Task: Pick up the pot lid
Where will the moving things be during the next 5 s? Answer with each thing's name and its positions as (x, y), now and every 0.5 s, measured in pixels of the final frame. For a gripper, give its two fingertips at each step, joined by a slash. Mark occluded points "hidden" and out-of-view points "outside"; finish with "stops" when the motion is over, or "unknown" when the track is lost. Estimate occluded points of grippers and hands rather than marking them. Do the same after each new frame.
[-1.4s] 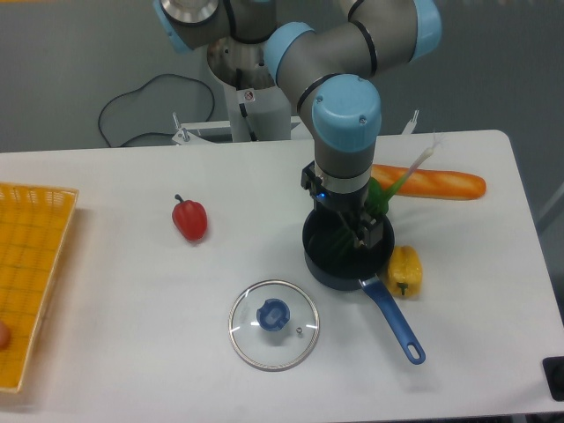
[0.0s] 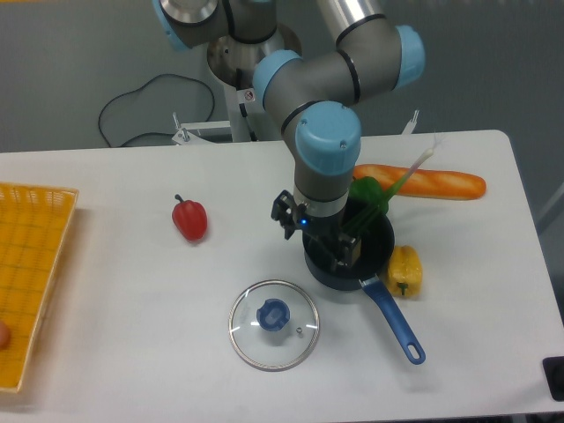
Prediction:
gripper: (333, 263)/(291, 236) (324, 275)/(279, 253) (325, 281)/(278, 263) (323, 314)/(280, 290) (311, 314)/(271, 287) (304, 316)/(265, 289) (300, 319)/(259, 294) (299, 321)/(260, 296) (298, 324)/(258, 299) (293, 325)/(253, 300) (292, 325)/(253, 299)

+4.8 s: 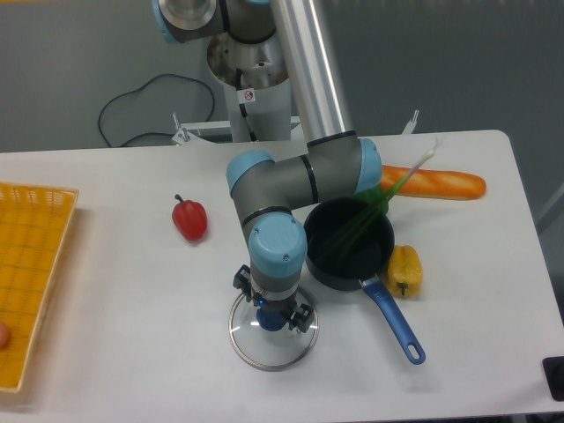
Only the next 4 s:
glass pot lid with blue knob: (274, 324) (274, 324) (274, 324) (274, 324) (272, 323) (271, 323) (271, 320) (277, 309) (276, 300)
gripper: (292, 325)/(253, 299) (290, 327)/(252, 299) (288, 327)/(251, 299) (288, 325)/(251, 298) (286, 325)/(253, 300) (281, 323)/(259, 306) (279, 320)/(264, 310) (284, 307)/(268, 296) (283, 295)/(267, 283)

